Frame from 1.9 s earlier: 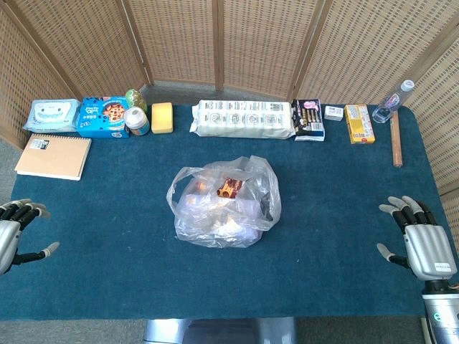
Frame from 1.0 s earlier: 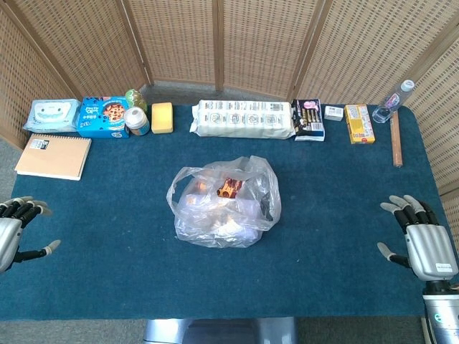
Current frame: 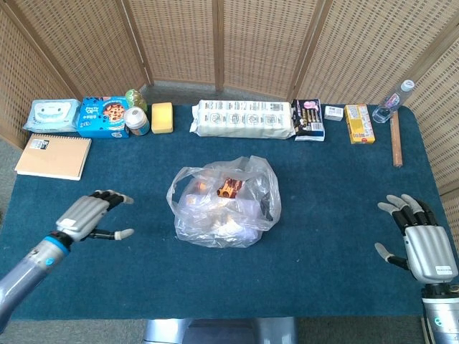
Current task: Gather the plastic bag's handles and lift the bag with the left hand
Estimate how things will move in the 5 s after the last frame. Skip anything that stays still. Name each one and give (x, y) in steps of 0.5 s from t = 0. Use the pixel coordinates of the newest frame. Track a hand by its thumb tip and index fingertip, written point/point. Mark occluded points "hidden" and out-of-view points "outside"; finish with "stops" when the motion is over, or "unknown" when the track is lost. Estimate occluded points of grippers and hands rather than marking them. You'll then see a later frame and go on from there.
translucent plastic bag of groceries: (224, 203) (227, 203) (234, 204) stops
left robot hand: (133, 231)/(133, 201) (178, 228)/(176, 197) (204, 223)/(205, 192) (194, 217)/(196, 190) (205, 214)/(206, 184) (218, 208)/(221, 177) (216, 195)/(222, 167) (208, 194)/(211, 164) (219, 203)/(213, 172) (234, 195)/(231, 170) (230, 169)/(243, 166)
right robot hand: (375, 244)/(378, 205) (380, 244)/(383, 205) (381, 244)/(386, 204) (380, 244)/(384, 204) (381, 245)/(387, 203) (382, 245)/(388, 203) (381, 245)/(387, 202) (381, 245)/(387, 202) (384, 247)/(392, 203) stops

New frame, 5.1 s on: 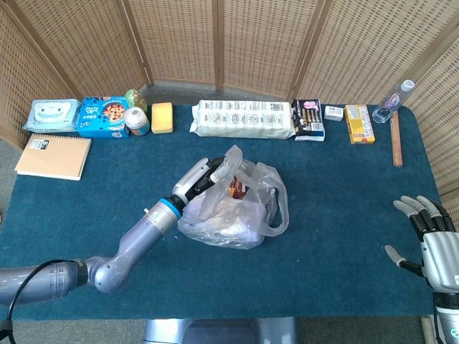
translucent plastic bag of groceries: (234, 201) (232, 200) (230, 197) (229, 192) (226, 192) stops
left robot hand: (229, 164)/(245, 166) (204, 131)/(241, 146) (179, 125)/(221, 140) (160, 112)/(207, 126) (167, 114)/(214, 130) (177, 114)/(222, 130) (183, 113)/(229, 131) (186, 109)/(232, 128) (190, 107)/(236, 125) (194, 107)/(238, 126) (197, 112)/(239, 130)
right robot hand: (386, 246)/(394, 202) (387, 247)/(395, 202) (382, 246)/(389, 201) (379, 243)/(386, 199) (366, 236)/(369, 192) (335, 224)/(333, 184) (320, 213)/(316, 176) (303, 211)/(297, 175) (280, 213)/(270, 178) (271, 207)/(268, 185) (265, 202)/(271, 187)

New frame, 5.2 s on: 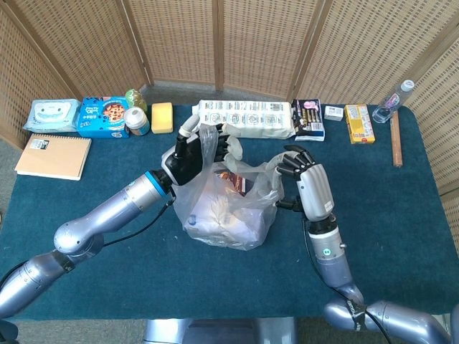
translucent plastic bag of groceries: (226, 196) (227, 198) (227, 199) (227, 200) (228, 200) stops
left robot hand: (198, 115)/(240, 133) (208, 131)/(245, 147) (212, 140)/(247, 156) (213, 144)/(246, 161) (218, 149)/(251, 168) (225, 156)/(258, 177) (234, 163)/(266, 181) (243, 170)/(274, 187) (251, 172)/(278, 188) (249, 168)/(278, 188) (239, 155)/(273, 179)
right robot hand: (264, 201)/(273, 188) (263, 188)/(272, 162) (266, 178)/(276, 155) (270, 172)/(282, 148) (269, 170)/(280, 141) (262, 171)/(272, 139) (254, 175)/(263, 139) (251, 176)/(256, 139) (249, 172)/(252, 137) (247, 167)/(250, 133) (258, 154)/(265, 128)

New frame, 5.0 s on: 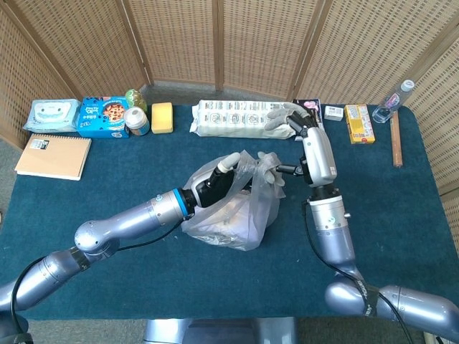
translucent plastic bag of groceries: (231, 201) (232, 199) (230, 196) (230, 194) (229, 191) (227, 191) (228, 191) (230, 192) (231, 193) (230, 191) (228, 188)
left robot hand: (239, 155)/(273, 179) (231, 149)/(267, 173) (220, 138)/(259, 162) (215, 132)/(256, 156) (210, 124)/(252, 150) (203, 116)/(239, 145) (204, 114)/(237, 144) (211, 119)/(242, 147) (222, 127)/(249, 154) (218, 124)/(241, 147) (212, 118)/(229, 137)
right robot hand: (258, 154)/(265, 128) (266, 162)/(273, 127) (272, 169)/(278, 133) (284, 175)/(291, 138) (306, 167)/(318, 130) (315, 161)/(329, 126) (318, 160)/(332, 125) (320, 160)/(334, 125) (321, 161)/(335, 125) stops

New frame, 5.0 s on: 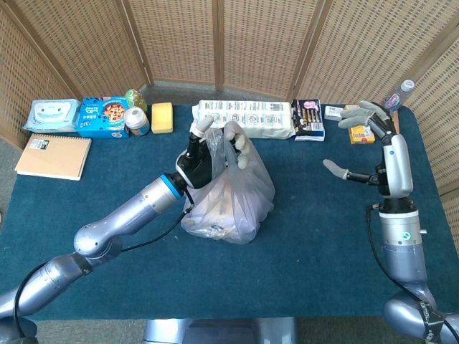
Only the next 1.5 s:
translucent plastic bag of groceries: (228, 188) (227, 185) (231, 180) (234, 176)
left robot hand: (212, 118)/(229, 137) (228, 131)/(217, 145) (239, 126)/(207, 126) (245, 107)/(209, 110)
right robot hand: (323, 161)/(339, 125) (334, 164)/(346, 139) (342, 177)/(351, 159) (342, 188)/(350, 171)

